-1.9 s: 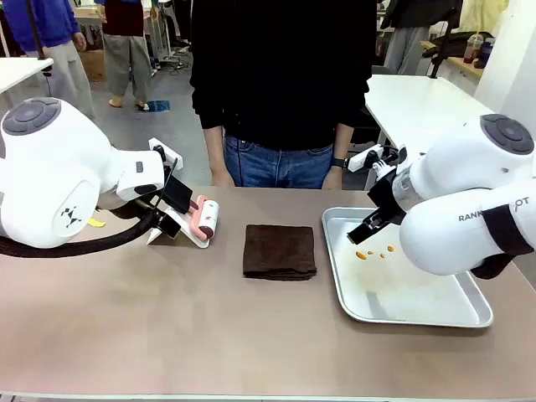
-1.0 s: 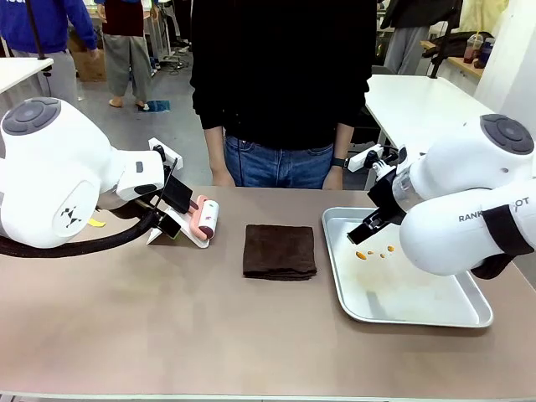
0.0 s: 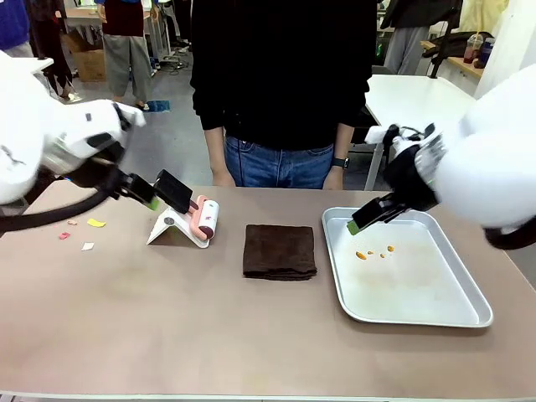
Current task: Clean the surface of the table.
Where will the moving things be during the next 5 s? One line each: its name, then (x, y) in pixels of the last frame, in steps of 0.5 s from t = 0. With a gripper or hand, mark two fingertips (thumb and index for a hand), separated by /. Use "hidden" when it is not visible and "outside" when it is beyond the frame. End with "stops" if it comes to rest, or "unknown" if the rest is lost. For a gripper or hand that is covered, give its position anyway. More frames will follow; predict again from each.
robot's left gripper: (153, 207)/(119, 197) (90, 173)/(62, 186) outside outside outside (19, 147)/(10, 176) (123, 134)/(105, 156) (152, 165)/(126, 181) (159, 182)/(132, 197) (160, 181)/(134, 197) (168, 182)/(142, 200)
robot's right gripper: (383, 219)/(352, 227) (442, 182)/(420, 159) outside outside outside outside (432, 189)/(400, 169) (354, 215)/(318, 200) (320, 236)/(285, 223) (321, 237)/(285, 225) (315, 236)/(281, 229)

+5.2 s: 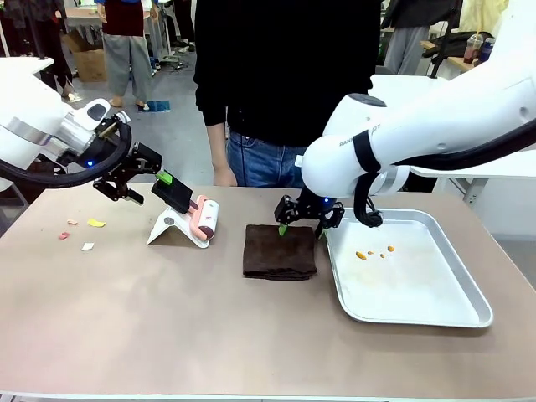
pink lint roller with black handle: (188, 207) (188, 207) (189, 207) (189, 206) (189, 205) (190, 202) (187, 191) (162, 168) (98, 165) (29, 186) (0, 204)
dark brown cloth: (279, 252) (278, 253) (277, 253) (278, 253) (278, 253) (278, 253) (277, 244) (284, 215) (339, 223) (430, 220) (499, 218)
robot's left gripper: (171, 184)/(146, 202) (177, 182)/(152, 201) (178, 181)/(153, 201) (174, 191)/(167, 196) (172, 192)/(170, 193) (175, 190)/(169, 194) (173, 176)/(168, 181) (140, 155)/(137, 161) (63, 152)/(64, 160) outside outside
robot's right gripper: (315, 237)/(282, 233) (307, 251)/(272, 245) (310, 252)/(276, 244) (297, 253)/(287, 251) (291, 249)/(290, 248) (291, 248)/(286, 247) (293, 240)/(288, 237) (270, 169)/(267, 165) (345, 217)/(345, 212) (420, 198)/(421, 192) (509, 203)/(511, 197)

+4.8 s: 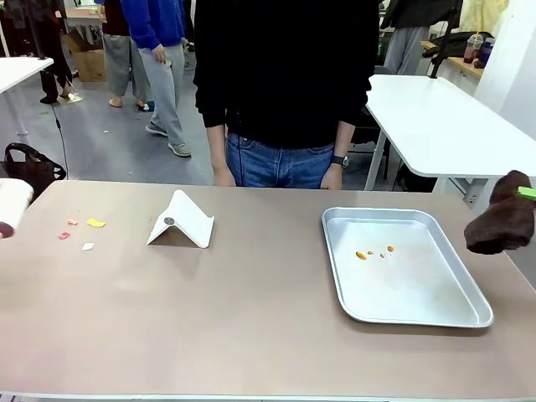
pink lint roller with black handle: (0, 203) (0, 207) (0, 206) (0, 206) (0, 206) (0, 207) (1, 210) (8, 219) (10, 220) (11, 224) (32, 219)
hand on the left: (234, 188)/(226, 199) (234, 188)/(226, 199) (228, 180)/(221, 189) (192, 151)/(183, 159) (135, 167)/(106, 180) (137, 169)/(108, 182) (137, 169)/(108, 183) (137, 169)/(108, 183) (137, 170)/(109, 184) (135, 173)/(106, 187) (163, 162)/(152, 168)
hand on the right: (321, 189)/(327, 199) (321, 189)/(327, 199) (321, 190)/(326, 200) (320, 191)/(326, 201) (319, 192)/(325, 202) (319, 193)/(325, 203) (319, 193)/(325, 203) (318, 193)/(324, 203) (315, 193)/(321, 203) (310, 192)/(316, 202) (306, 193)/(312, 203)

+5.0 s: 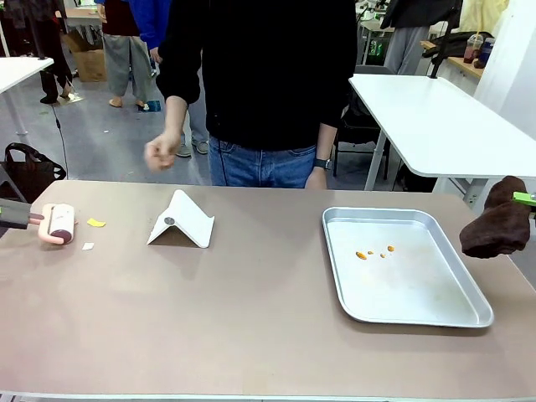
pink lint roller with black handle: (32, 219) (60, 215) (75, 204) (43, 186) (0, 177) hidden (0, 213) (8, 232) (22, 242) (34, 241) (57, 239)
red paper scrap: hidden hidden (114, 210) (83, 193) (38, 184) hidden hidden (23, 234) hidden hidden hidden
peach paper scrap: (72, 222) (97, 209) (112, 194) (85, 173) (44, 160) hidden hidden (39, 220) (62, 233) hidden hidden
yellow paper scrap: (96, 223) hidden hidden hidden hidden hidden hidden hidden hidden (65, 237) (87, 238)
hand on the left: (163, 162)/(152, 168) (191, 178)/(183, 187) (207, 192)/(201, 202) (209, 194)/(203, 204) (215, 188)/(208, 199) (223, 188)/(216, 199) (229, 188)/(221, 199) stops
hand on the right: (306, 193)/(312, 203) (309, 192)/(315, 202) (313, 194)/(319, 204) (314, 195)/(320, 205) (312, 190)/(318, 200) (315, 192)/(320, 202) (319, 193)/(325, 203) stops
robot's left gripper: outside (31, 211)/(29, 218) (57, 206)/(54, 212) outside outside outside outside outside outside outside (27, 241)/(24, 247)

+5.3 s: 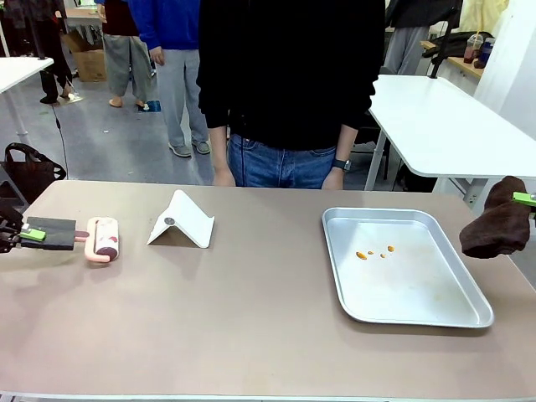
pink lint roller with black handle: (74, 237) (64, 209) (39, 213) (15, 217) (0, 219) stops
dark brown cloth: (497, 220) (497, 220) (497, 220) (497, 220) (497, 220) (497, 222) (490, 230) (461, 233) (442, 243) (427, 247) (412, 251)
red paper scrap: (112, 239) (112, 214) hidden hidden hidden hidden hidden hidden hidden hidden hidden
peach paper scrap: (109, 222) (110, 193) hidden hidden hidden hidden hidden hidden hidden hidden hidden
robot's left gripper: (43, 240)/(41, 246) (30, 213)/(31, 220) outside outside outside stops
robot's right gripper: (510, 204)/(512, 198) (510, 204)/(512, 198) (510, 204)/(512, 198) (510, 204)/(512, 198) (510, 204)/(512, 198) (510, 204)/(512, 198) (502, 214)/(503, 209) (461, 217)/(459, 213) (440, 231)/(436, 228) (424, 234)/(420, 231) (401, 244)/(397, 241)

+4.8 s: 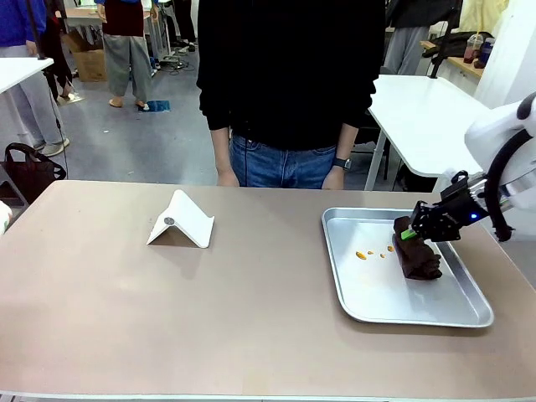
dark brown cloth: (416, 250) (402, 253) (381, 257) (365, 260) (372, 258) (397, 252) (415, 248) (403, 229) (470, 201) (496, 193) (498, 192)
robot's right gripper: (408, 240)/(405, 238) (389, 248)/(385, 245) (360, 254)/(356, 251) (347, 258)/(343, 255) (353, 256)/(349, 253) (390, 247)/(386, 244) (411, 237)/(407, 234) (408, 220)/(406, 216) (467, 185)/(469, 178) (504, 171)/(507, 163) (497, 174)/(499, 166)

